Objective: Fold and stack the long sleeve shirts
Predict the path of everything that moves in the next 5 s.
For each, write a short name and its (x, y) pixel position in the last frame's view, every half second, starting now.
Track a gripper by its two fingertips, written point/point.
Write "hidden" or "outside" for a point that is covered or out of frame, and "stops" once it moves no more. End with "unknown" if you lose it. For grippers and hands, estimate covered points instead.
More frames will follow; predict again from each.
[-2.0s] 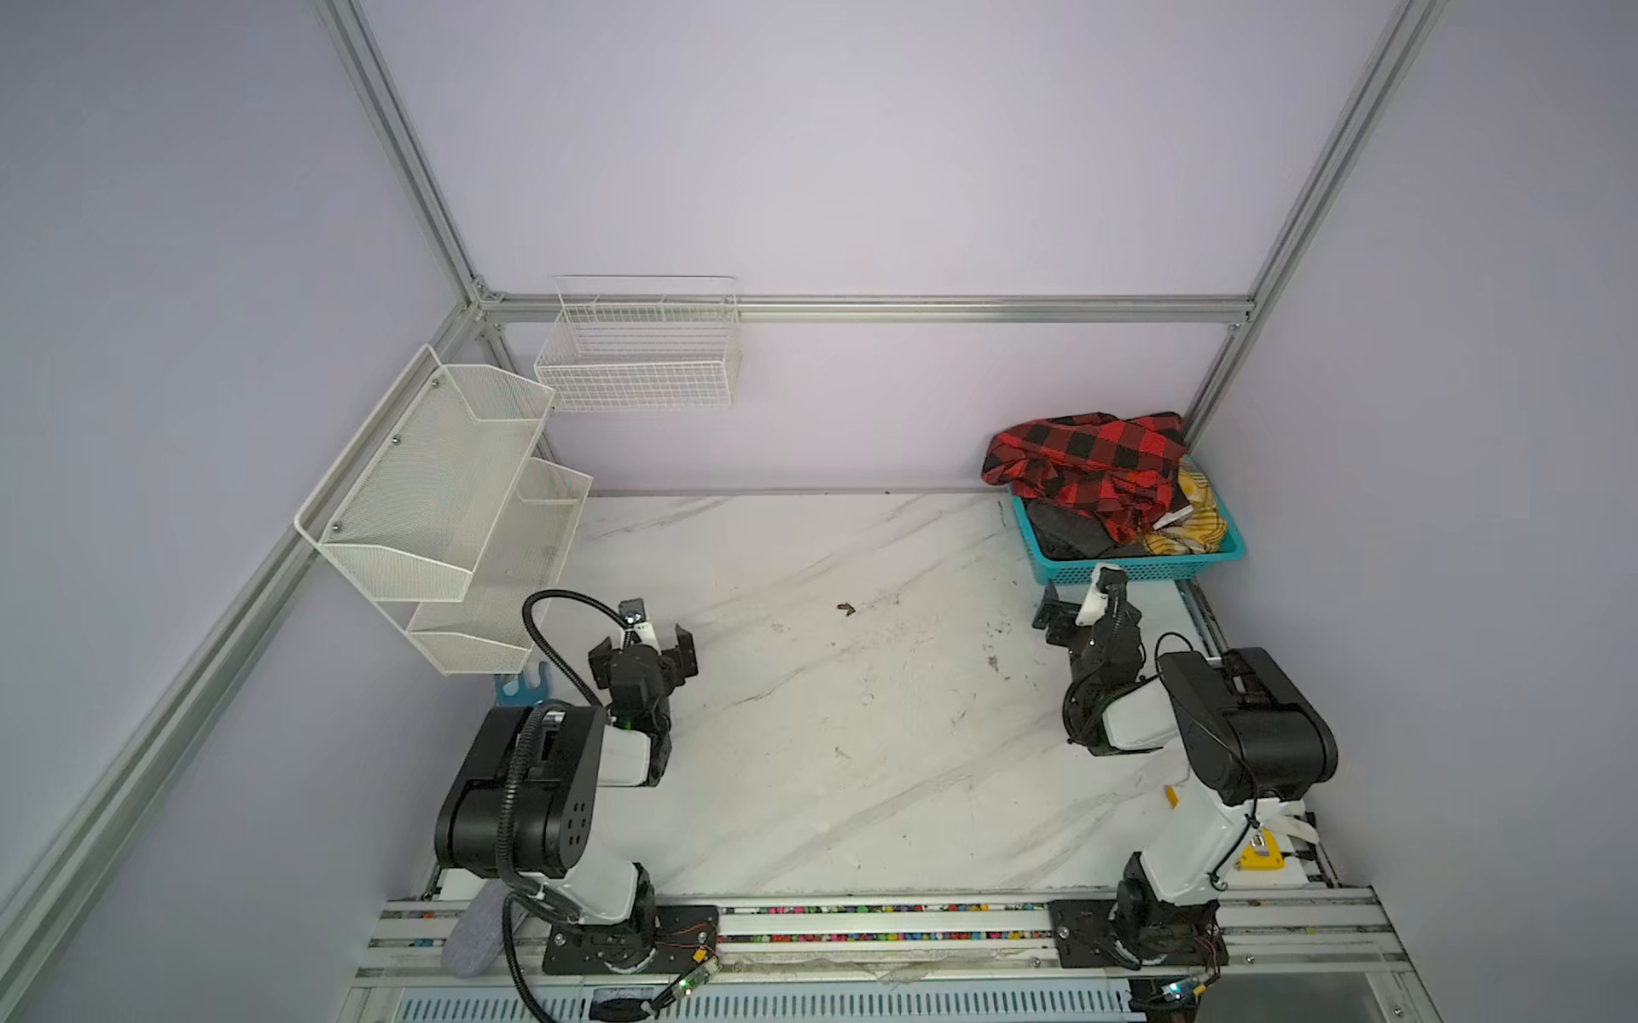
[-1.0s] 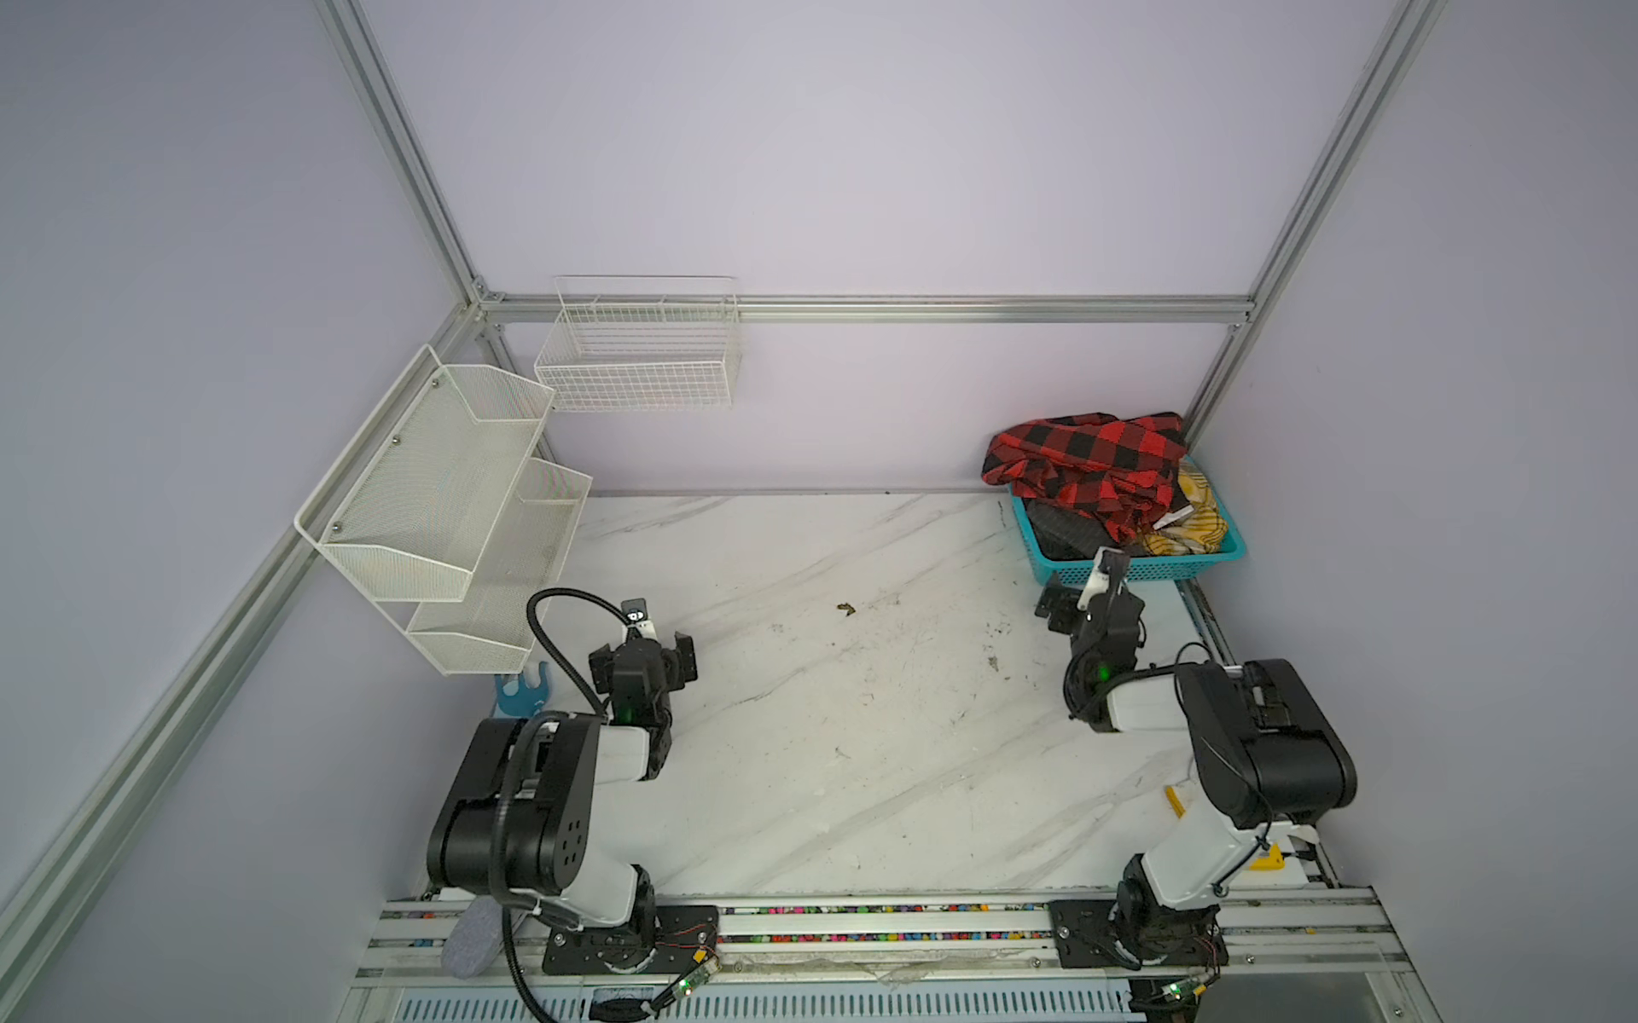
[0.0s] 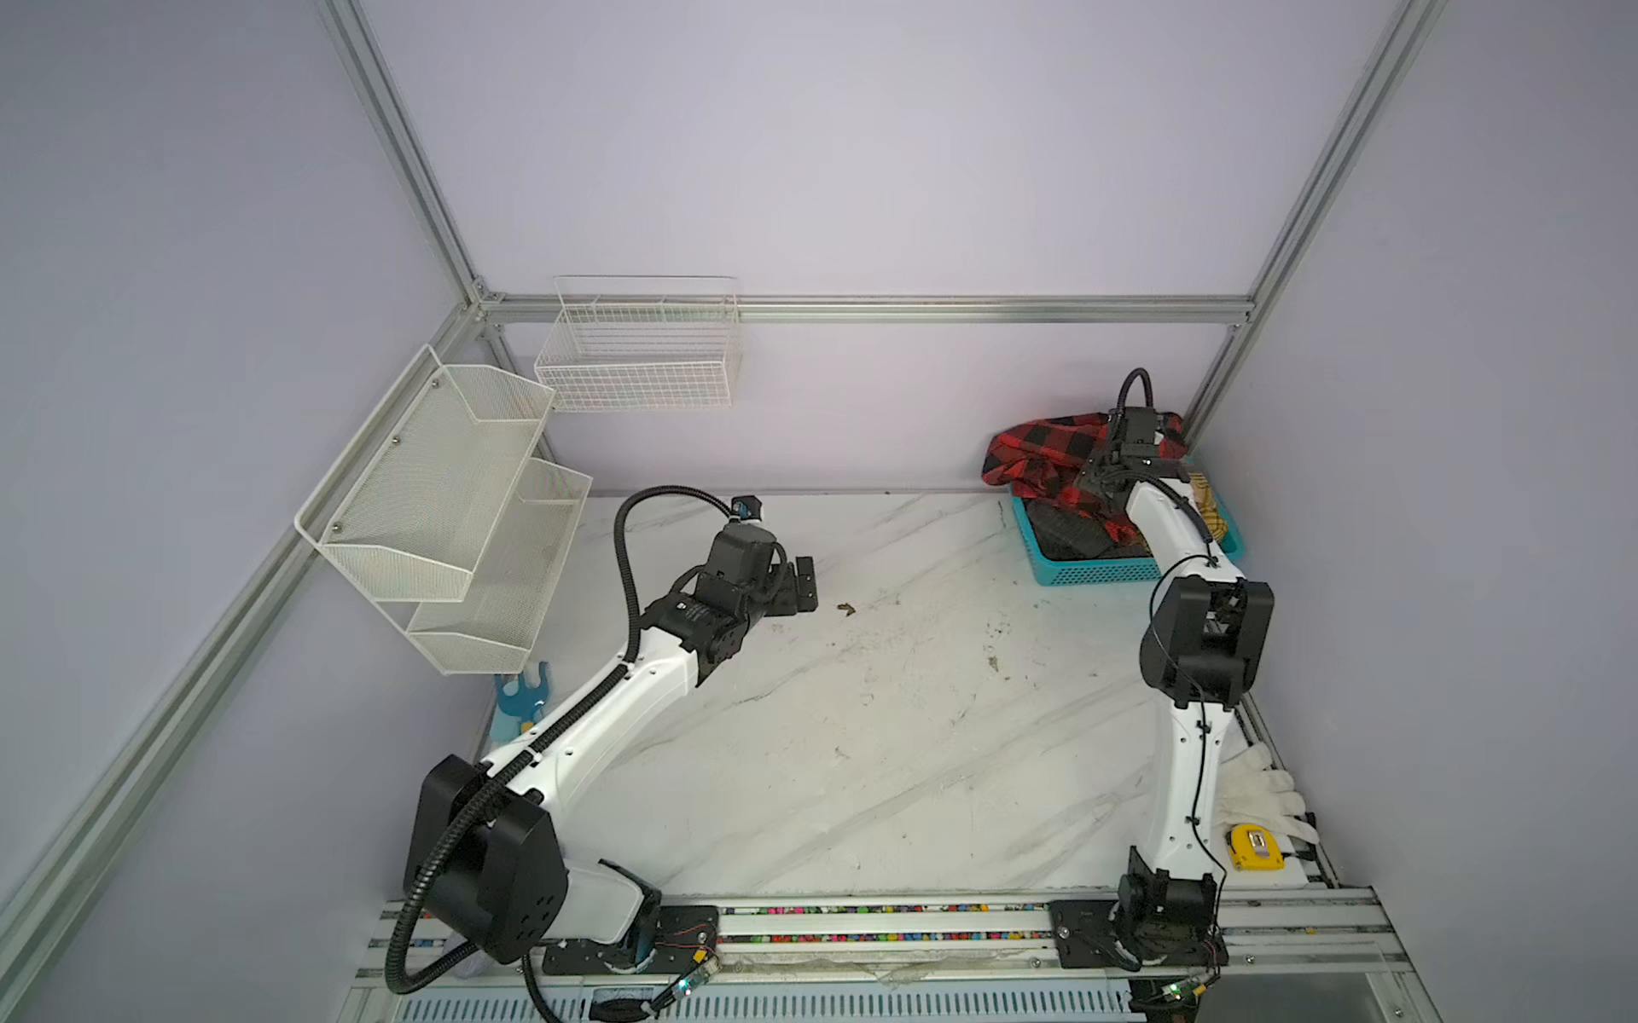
red and black plaid shirt: (1090, 465) (1088, 465) (1057, 453) (1017, 508) (978, 563) (978, 563) (978, 563) (978, 563) (934, 537) (829, 477) (808, 572)
robot's left gripper: (746, 573)/(810, 569) (751, 578)/(809, 573) (729, 566)/(791, 556) (684, 575)/(748, 552) (699, 614)/(761, 589) (733, 642)/(790, 619) (758, 660)/(814, 640) (783, 691)/(839, 670) (806, 669)/(807, 668) (592, 446)/(593, 445) (653, 615)/(654, 615)
robot's right gripper: (1092, 474)/(1132, 494) (1093, 481)/(1095, 482) (1008, 392)/(1009, 392) (861, 513)/(861, 512) (841, 617)/(888, 618) (929, 621)/(964, 640) (914, 622)/(937, 639) (919, 595)/(921, 596) (927, 536)/(928, 537) (804, 371)/(806, 371) (952, 520)/(953, 521)

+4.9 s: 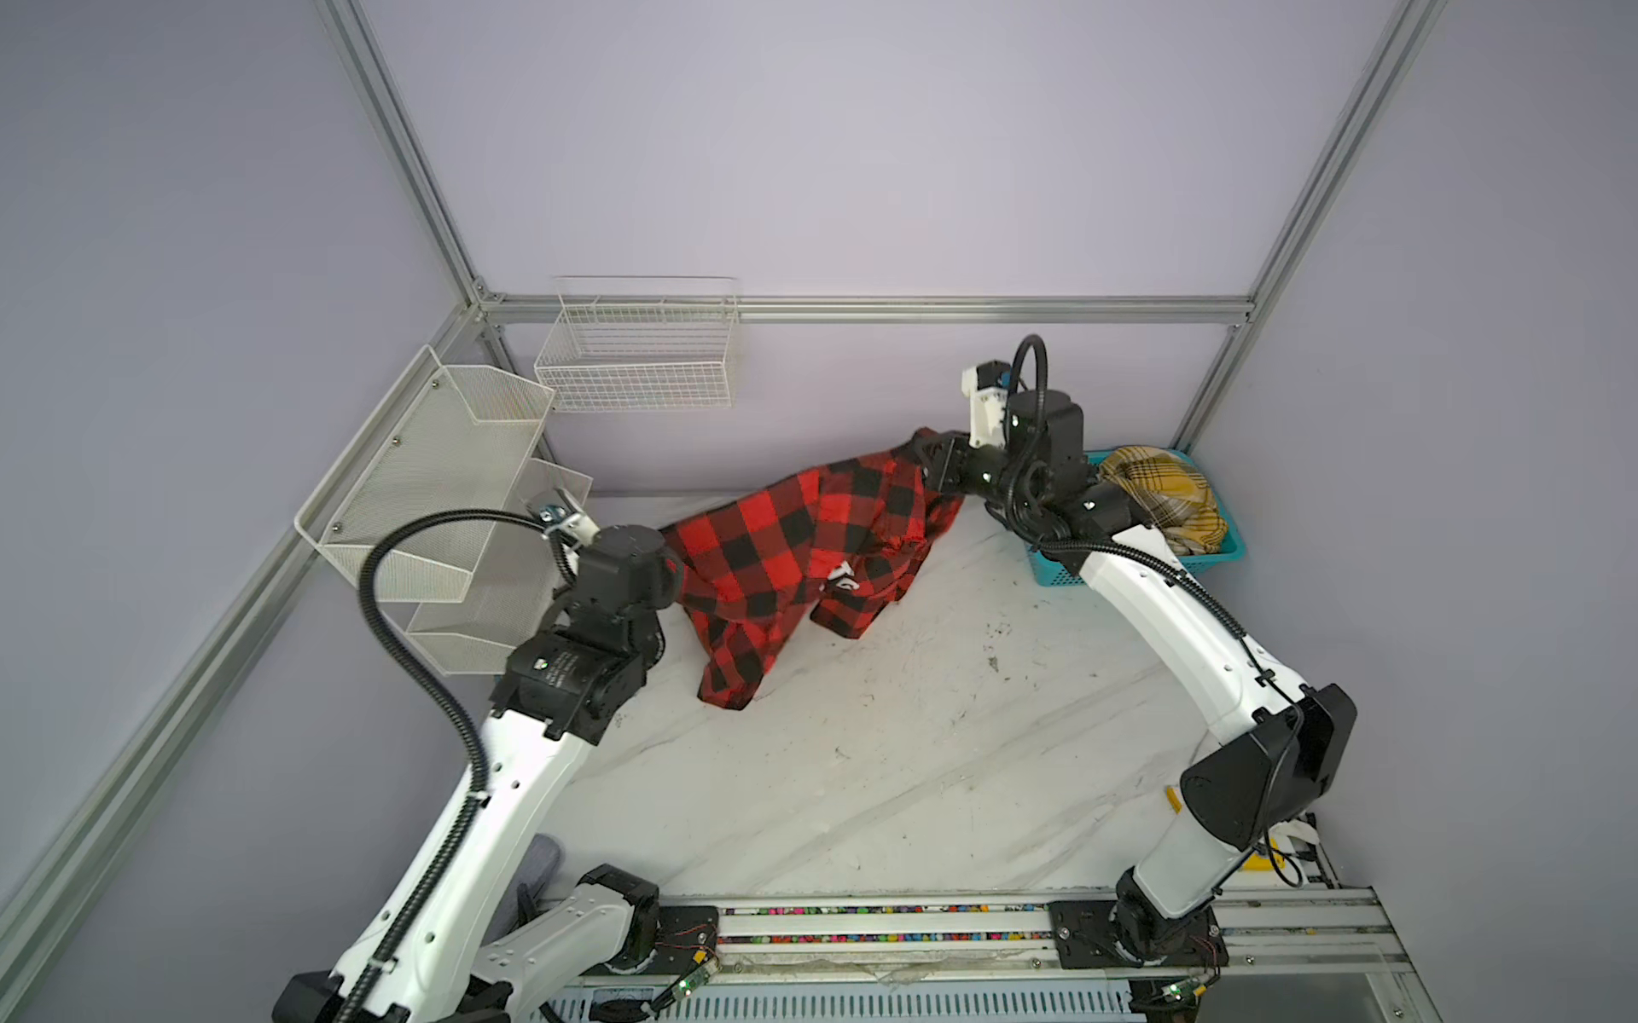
red and black plaid shirt: (804, 550) (819, 634) (819, 634) (811, 634) (809, 634) (809, 634) (856, 608) (886, 601) (887, 611) (894, 601) (843, 497)
robot's left gripper: (608, 543)/(609, 543) (718, 637)/(719, 637) (808, 508)/(837, 500) (666, 634)/(720, 604) (655, 719)/(695, 683) (665, 743)/(697, 709) (678, 740)/(717, 692) (748, 731)/(784, 689) (842, 700)/(894, 692) (860, 680)/(861, 680) (693, 417)/(694, 417)
robot's right gripper: (917, 442)/(918, 442) (958, 630)/(1000, 640) (955, 620)/(996, 636) (930, 645)/(976, 656) (844, 669)/(882, 664) (866, 672)/(882, 670) (906, 568)/(908, 568) (987, 567)/(989, 568) (978, 517)/(980, 517) (981, 512)/(983, 512) (947, 365)/(949, 366)

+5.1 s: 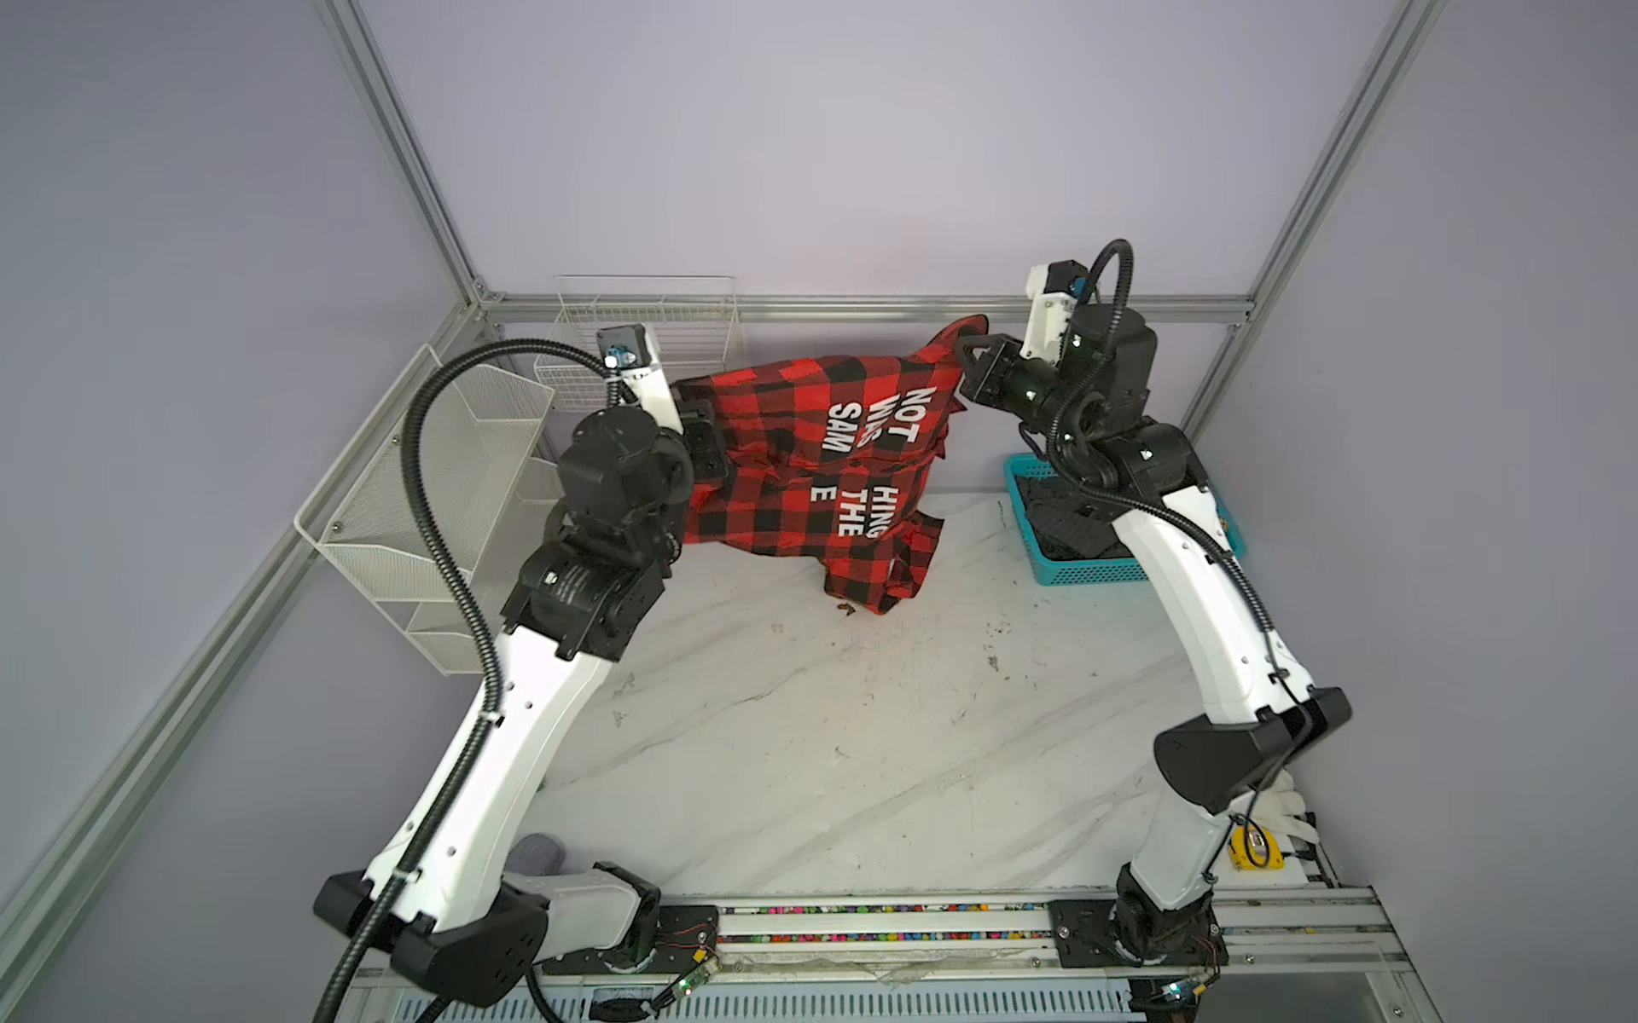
red and black plaid shirt: (824, 460) (836, 511) (853, 572) (863, 607) (865, 604) (826, 474) (844, 587) (855, 630) stops
robot's left gripper: (675, 388)/(676, 388) (731, 684)/(777, 680) (723, 734)/(767, 712) (740, 693)/(761, 677) (750, 636)/(750, 636) (607, 376)/(607, 376) (690, 700)/(690, 699) (707, 741)/(708, 740) (709, 723)/(709, 722) (712, 685)/(713, 685) (698, 685)/(726, 666)
robot's right gripper: (963, 343)/(965, 344) (1020, 629)/(1022, 630) (1015, 647)/(1017, 648) (1009, 636)/(1010, 637) (992, 570)/(993, 571) (1022, 347)/(1024, 347) (1014, 676)/(1016, 677) (1012, 681)/(1014, 682) (1005, 673)/(1007, 674) (991, 646)/(993, 647) (983, 633)/(1015, 644)

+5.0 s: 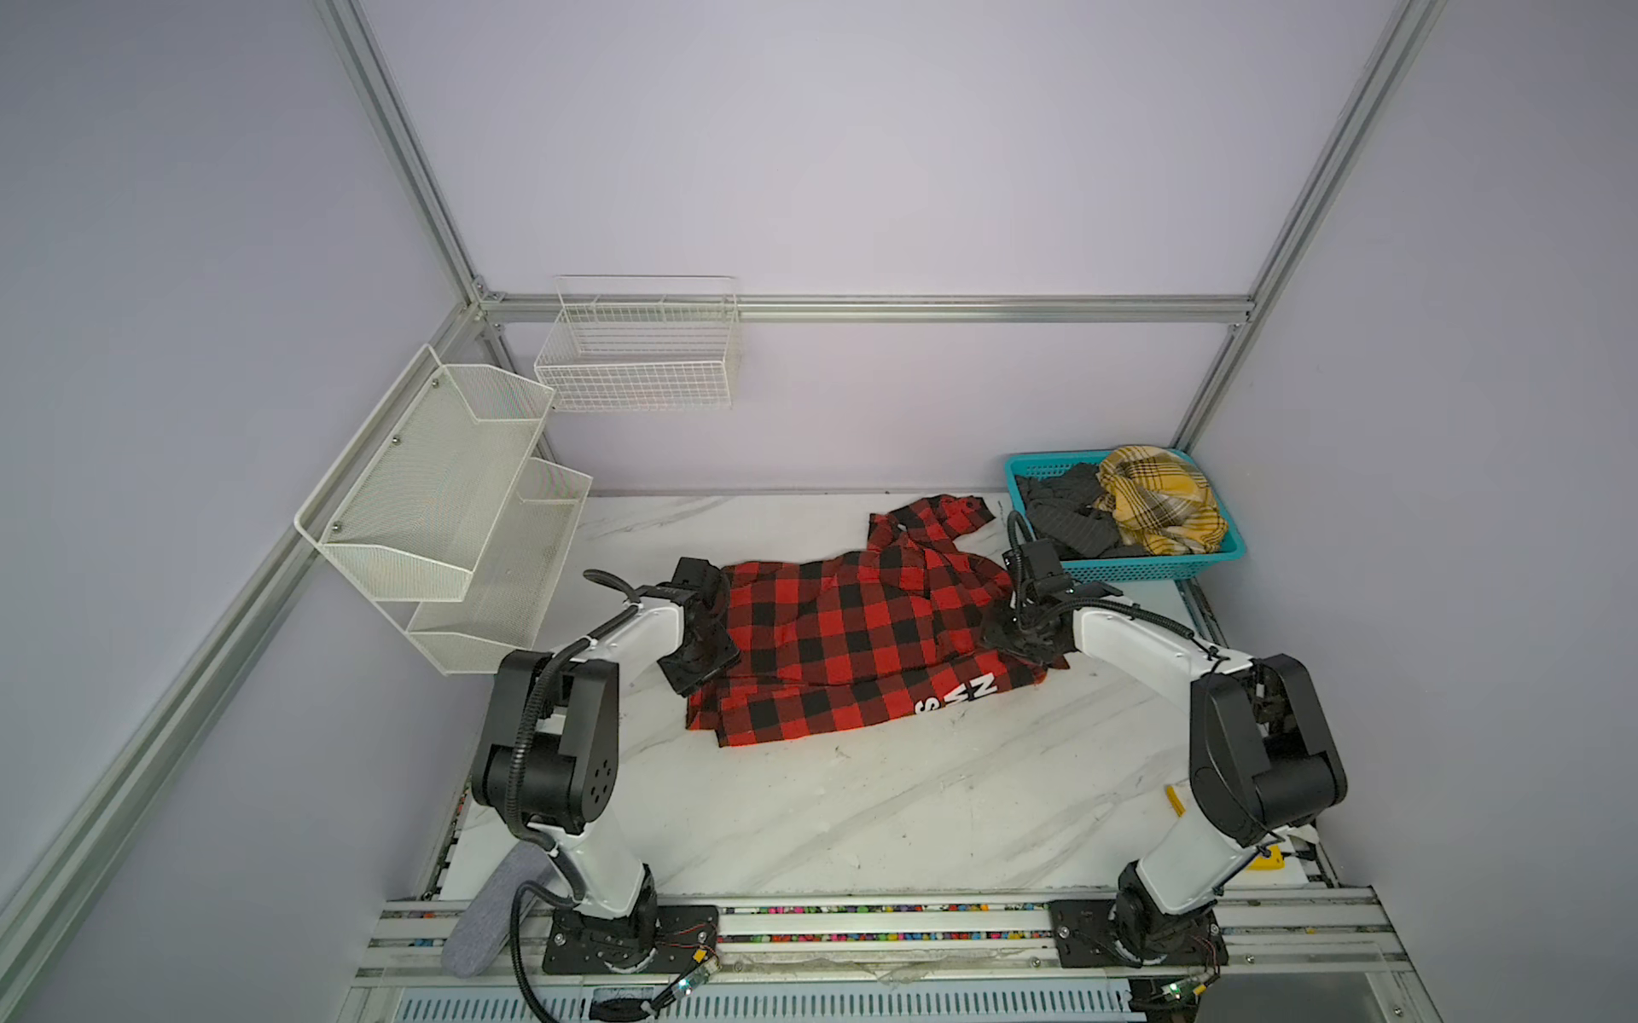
red and black plaid shirt: (863, 639) (863, 640) (864, 641) (865, 642) (865, 642) (865, 642) (865, 641) (867, 629) (879, 584) (867, 608) (855, 632)
robot's left gripper: (698, 685)/(726, 667) (756, 688)/(766, 682) (752, 698)/(760, 694) (706, 690)/(732, 674) (701, 730)/(731, 705) (722, 719)/(741, 700) (727, 697)/(738, 686) (726, 661)/(727, 660) (668, 573)/(669, 572) (683, 719)/(683, 719) (675, 744)/(676, 744)
robot's right gripper: (983, 633)/(1015, 644) (991, 603)/(1026, 612) (995, 687)/(1025, 693) (967, 610)/(1004, 618) (976, 630)/(986, 631) (980, 621)/(982, 622) (979, 622)/(980, 622) (976, 595)/(977, 595) (991, 452)/(992, 453) (1051, 571)/(1051, 572) (1051, 675)/(1052, 676)

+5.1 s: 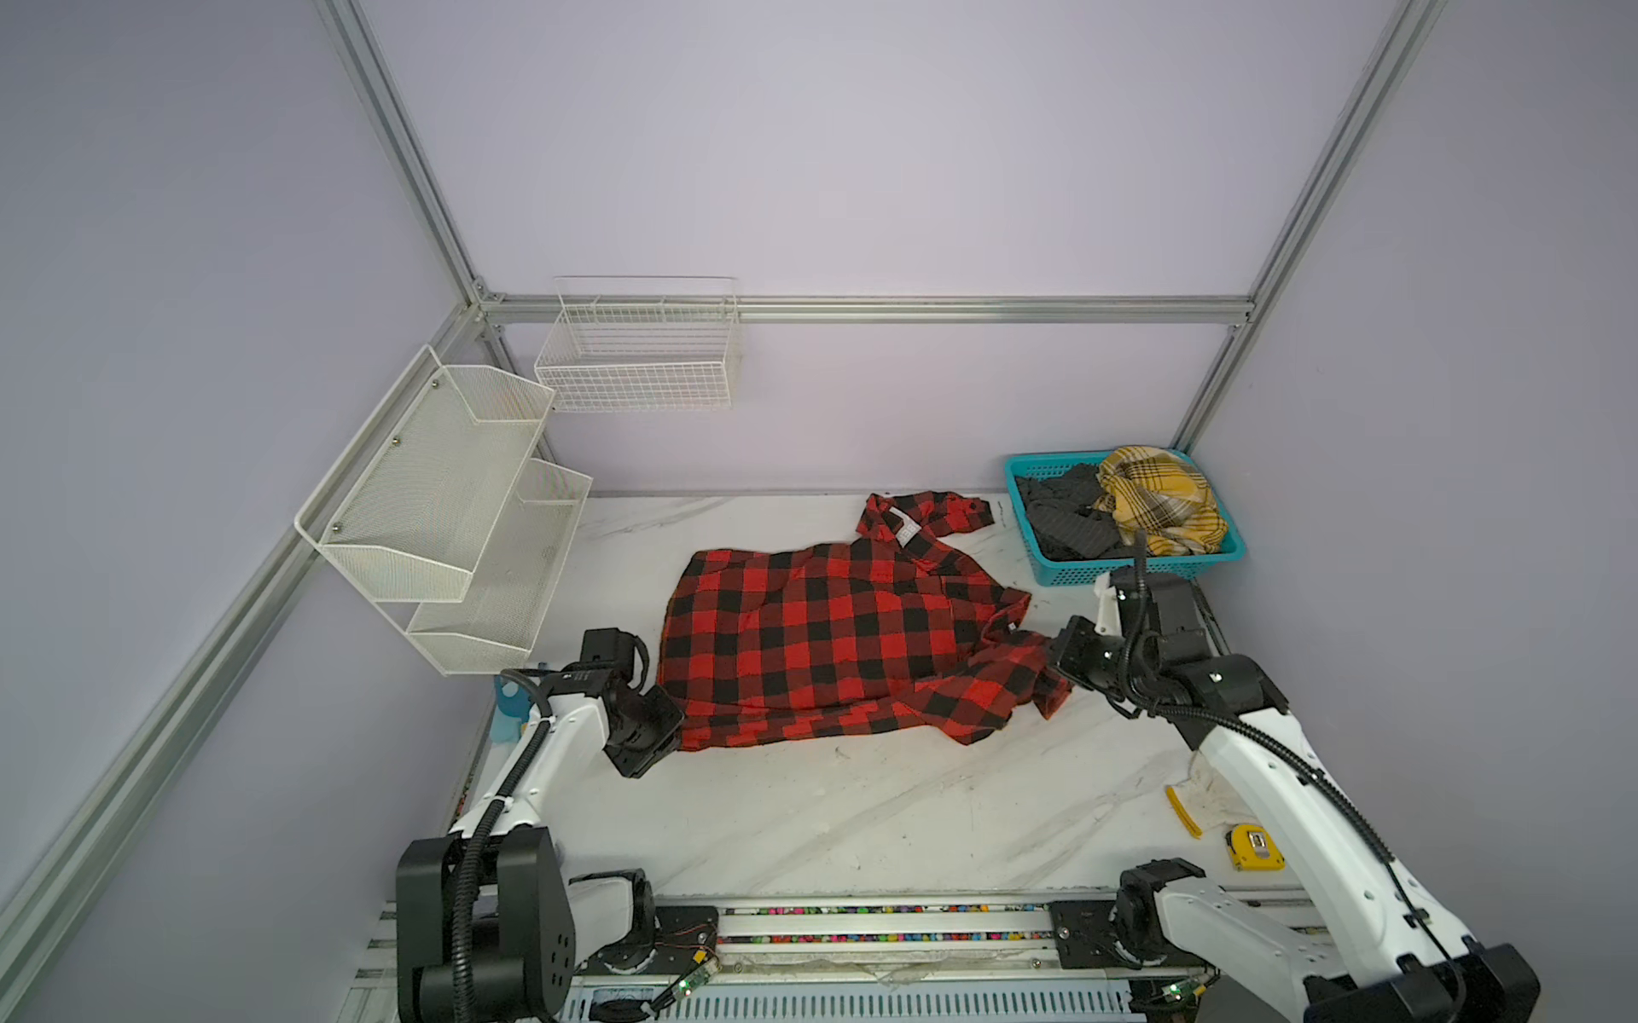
robot's left gripper: (678, 743)/(678, 742) (683, 655)/(683, 655) (689, 658)/(690, 657) (686, 640)/(686, 639) (682, 633)/(704, 612) (727, 662)/(731, 658) (729, 669)/(731, 667) (728, 676)/(730, 675) (730, 676)/(731, 676) (725, 669)/(736, 660) (744, 605)/(770, 585)
robot's right gripper: (1047, 647)/(1049, 648) (1008, 579)/(1010, 579) (987, 577)/(988, 577) (989, 566)/(991, 566) (979, 556)/(1020, 569) (1023, 615)/(1065, 630) (1027, 640)/(1071, 665) (1016, 647)/(1042, 669) (1047, 592)/(1049, 593) (935, 427)/(937, 428) (852, 527)/(854, 527)

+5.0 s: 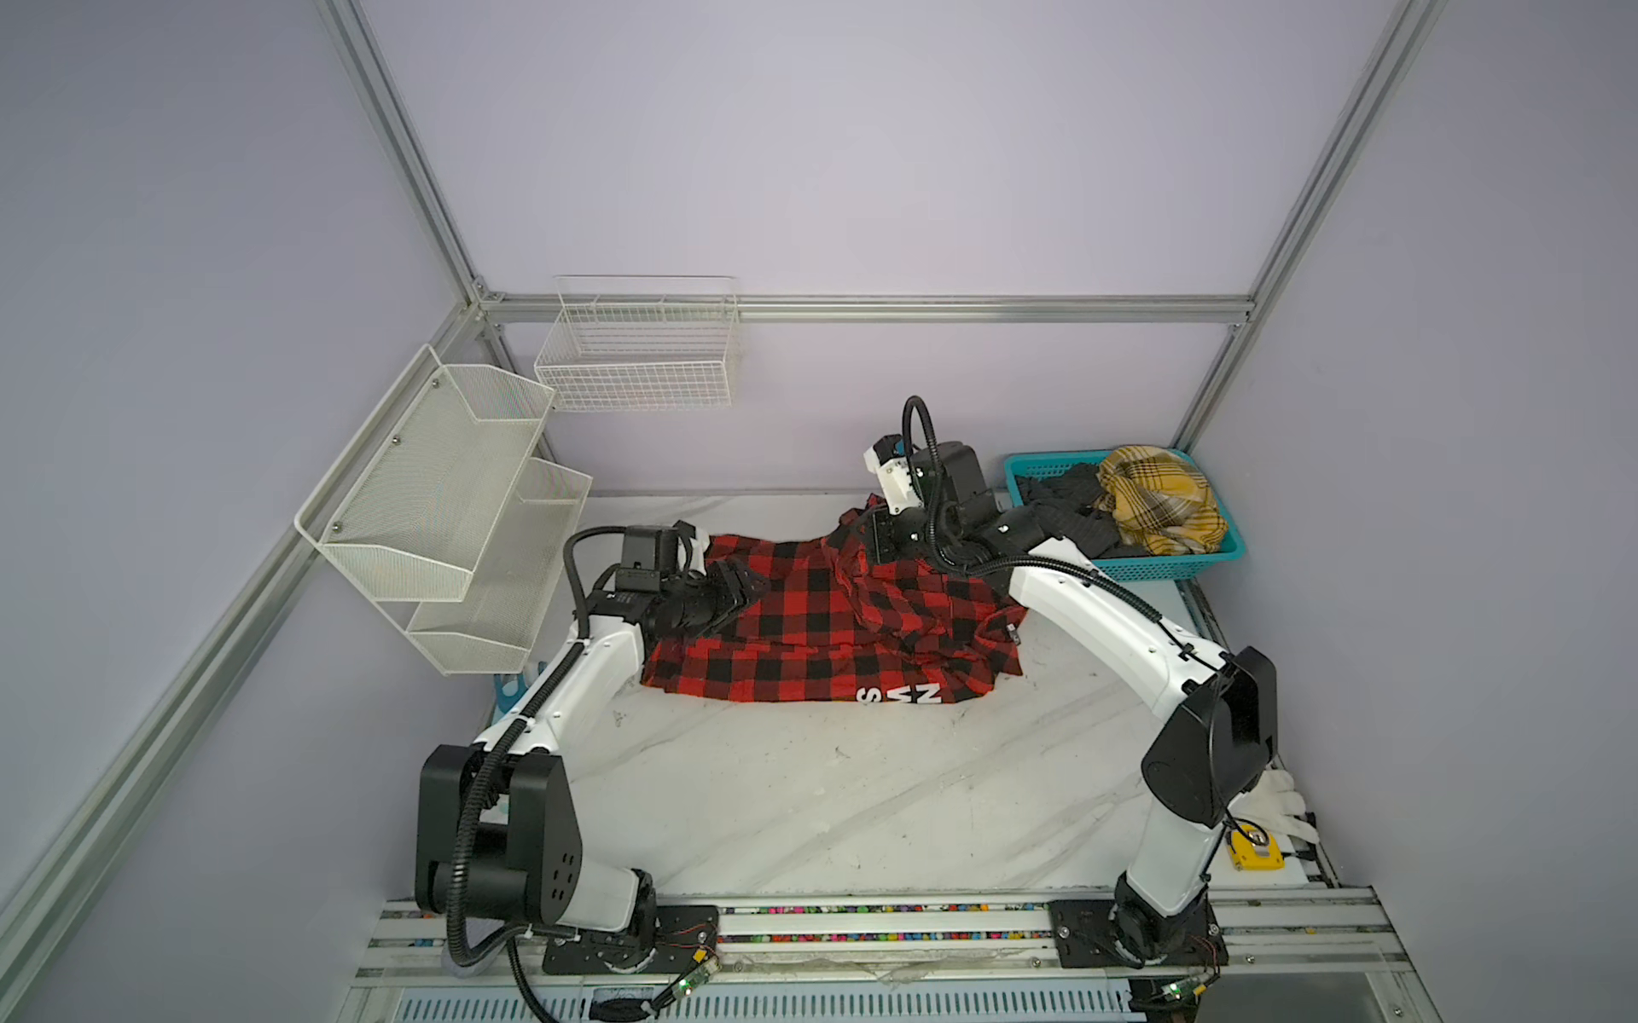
robot's left gripper: (744, 605)/(770, 584) (740, 647)/(762, 618) (728, 697)/(752, 666) (732, 674)/(754, 645) (728, 671)/(752, 641) (744, 634)/(745, 633) (708, 590)/(709, 589) (682, 609)/(683, 609) (677, 643)/(677, 642) (667, 642)/(667, 642) (674, 667)/(674, 667)
robot's right gripper: (852, 527)/(854, 527) (772, 608)/(814, 596) (893, 603)/(924, 609) (891, 645)/(916, 652) (896, 671)/(926, 681) (899, 654)/(940, 673) (904, 627)/(944, 661) (913, 645)/(948, 683) (938, 664)/(939, 665) (946, 625)/(947, 626) (948, 683)/(948, 684)

